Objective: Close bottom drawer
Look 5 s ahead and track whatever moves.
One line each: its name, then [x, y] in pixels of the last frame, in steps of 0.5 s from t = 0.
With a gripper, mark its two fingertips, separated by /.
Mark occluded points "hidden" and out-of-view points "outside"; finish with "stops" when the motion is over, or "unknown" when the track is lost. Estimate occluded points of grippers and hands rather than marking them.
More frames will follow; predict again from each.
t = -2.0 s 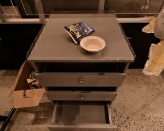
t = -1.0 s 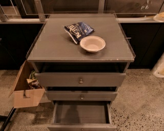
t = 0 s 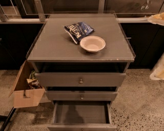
white robot gripper with yellow fingers: [148, 20]/[151, 78] [141, 34]/[138, 87] [127, 47]/[122, 93] [121, 50]/[116, 95] [118, 55]/[112, 98] [118, 61]/[109, 102] [118, 66]/[106, 106] [113, 73]/[102, 111] [108, 78]/[99, 115] [105, 84]/[98, 113] [100, 93]/[98, 102]

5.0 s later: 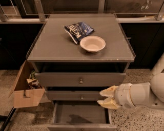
white robot gripper with yellow fingers: [100, 93]/[98, 102] [99, 97]/[99, 99] [100, 101]/[99, 103] [101, 106]/[101, 108] [101, 108]/[101, 111] [100, 110]/[99, 113] [98, 114]/[98, 116] [97, 117]/[97, 119] [96, 117]/[96, 119] [95, 119]/[95, 121] [96, 121]/[95, 122]

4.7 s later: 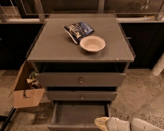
gray wooden drawer with knob: [82, 116] [82, 116] [82, 116] [82, 116] [82, 116] [82, 116] [82, 116] [82, 115] [82, 114] stops
white robot gripper with yellow fingers: [95, 120]/[95, 122] [96, 121]/[96, 123] [97, 123]/[96, 125] [97, 125]/[96, 127] [97, 127]/[97, 129] [98, 129]/[97, 130] [97, 128]/[97, 129] [97, 126]/[96, 128] [96, 125]/[96, 127] [96, 124]/[95, 126] [96, 123]/[95, 125]

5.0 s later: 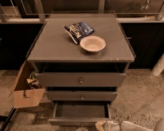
gray wooden drawer with knob: [82, 113] [82, 112] [82, 111] [82, 110] [82, 109] [82, 108] [82, 107] stops
white robot gripper with yellow fingers: [96, 123]/[95, 125] [96, 122]/[96, 124] [97, 120]/[96, 122] [97, 118]/[97, 120] [97, 116]/[97, 118] [98, 113]/[97, 115] [98, 110]/[97, 111] [98, 107]/[98, 109] [99, 108]/[98, 110] [101, 109]/[98, 112] [106, 110]/[97, 118]

